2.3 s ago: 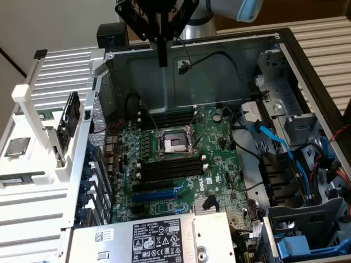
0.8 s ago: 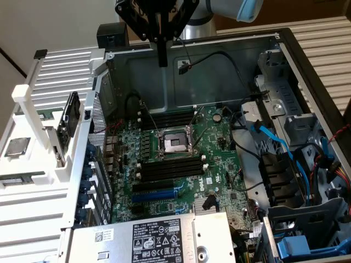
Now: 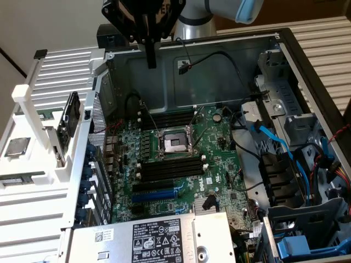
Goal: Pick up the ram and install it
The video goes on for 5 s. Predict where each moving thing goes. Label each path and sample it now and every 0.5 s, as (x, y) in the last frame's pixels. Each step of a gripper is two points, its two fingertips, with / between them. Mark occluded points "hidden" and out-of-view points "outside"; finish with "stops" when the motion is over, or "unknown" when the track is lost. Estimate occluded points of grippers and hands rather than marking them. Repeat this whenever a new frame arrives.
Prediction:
black robot gripper: (150, 68)/(155, 67) (140, 69)/(144, 68) (126, 71)/(130, 70) (113, 72)/(117, 72) (99, 74)/(104, 73) (86, 75)/(90, 75) (72, 77)/(77, 76) (59, 79)/(64, 78) (46, 81)/(50, 80) (33, 83)/(37, 82) (20, 85)/(24, 85)

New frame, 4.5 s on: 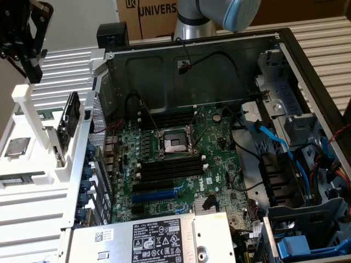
black robot gripper: (33, 83)/(37, 82) (20, 85)/(24, 85) outside outside outside outside outside outside outside outside outside

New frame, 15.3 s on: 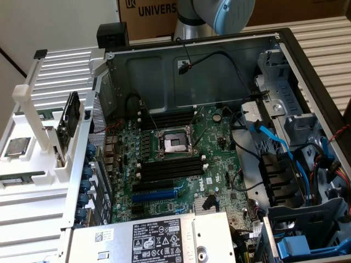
black robot gripper: outside outside outside outside outside outside (0, 155)/(1, 151) (2, 160)/(3, 157) (4, 164)/(6, 161) (8, 167)/(9, 164) (11, 170)/(13, 167)

